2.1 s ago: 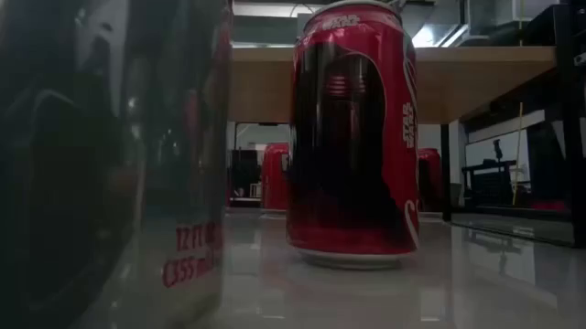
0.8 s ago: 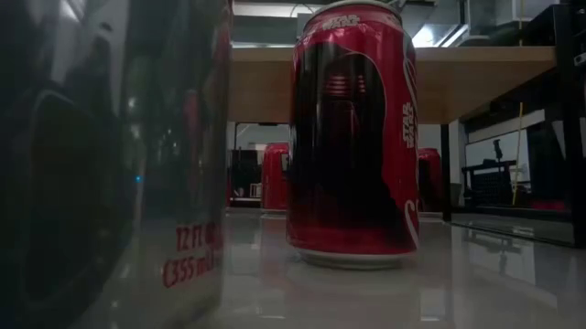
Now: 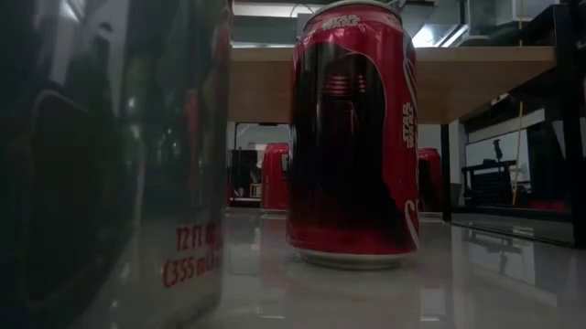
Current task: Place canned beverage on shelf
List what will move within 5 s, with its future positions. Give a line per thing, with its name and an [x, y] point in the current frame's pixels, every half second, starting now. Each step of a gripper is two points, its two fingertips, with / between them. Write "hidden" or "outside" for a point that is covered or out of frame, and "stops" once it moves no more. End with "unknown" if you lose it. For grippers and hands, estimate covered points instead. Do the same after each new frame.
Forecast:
right gripper: outside outside [462, 42]/[476, 48] [449, 53]/[468, 58] [428, 71]/[454, 75] [414, 91]/[444, 96] [406, 114]/[435, 119] [401, 135]/[429, 138] [399, 154]/[427, 155] [401, 161]/[434, 161] [401, 162]/[436, 162]

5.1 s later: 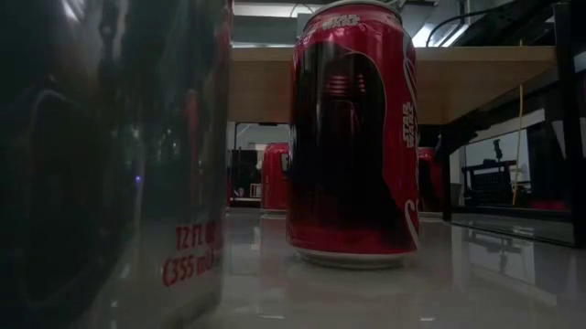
right gripper: [401, 162]/[436, 162] [398, 164]/[427, 164] [400, 169]/[427, 170] [403, 170]/[428, 172] [403, 167]/[425, 168] [403, 168]/[423, 170] [403, 170]/[424, 172] [403, 173]/[429, 175] [404, 174]/[435, 177] [406, 174]/[442, 176] [405, 174]/[440, 178]

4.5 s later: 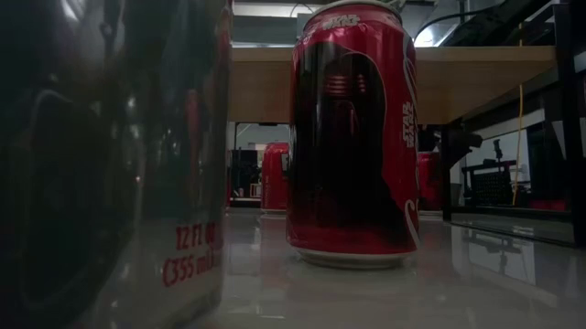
red soda can: [424, 182] [424, 182] [424, 182] [423, 174] [418, 137] [411, 95] [400, 41] [407, 26] [409, 46] [414, 53] [420, 55]
right gripper: [406, 174]/[442, 176] [405, 174]/[440, 178] [404, 175]/[437, 179] [403, 168]/[434, 173] [399, 132]/[431, 135] [392, 91]/[424, 93] [379, 38]/[407, 39] [385, 14]/[405, 17] [386, 29]/[407, 32] [390, 36]/[412, 38] [393, 39]/[418, 42]

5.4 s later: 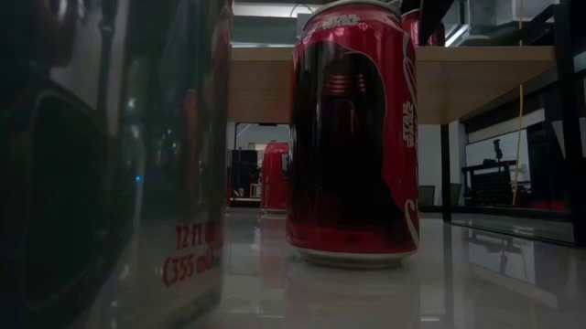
right gripper: [392, 40]/[422, 45] [389, 36]/[418, 40] [375, 16]/[400, 16] [373, 8]/[396, 8] outside outside outside outside outside outside outside
left gripper: outside outside outside outside outside outside outside [192, 110]/[229, 110] [195, 137]/[233, 137] [198, 164]/[234, 164] [199, 167]/[235, 167]

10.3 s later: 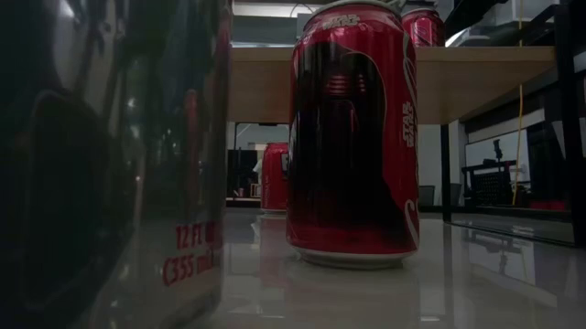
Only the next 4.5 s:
left gripper: outside outside outside outside outside outside outside [201, 104]/[236, 104] [197, 69]/[232, 69] outside

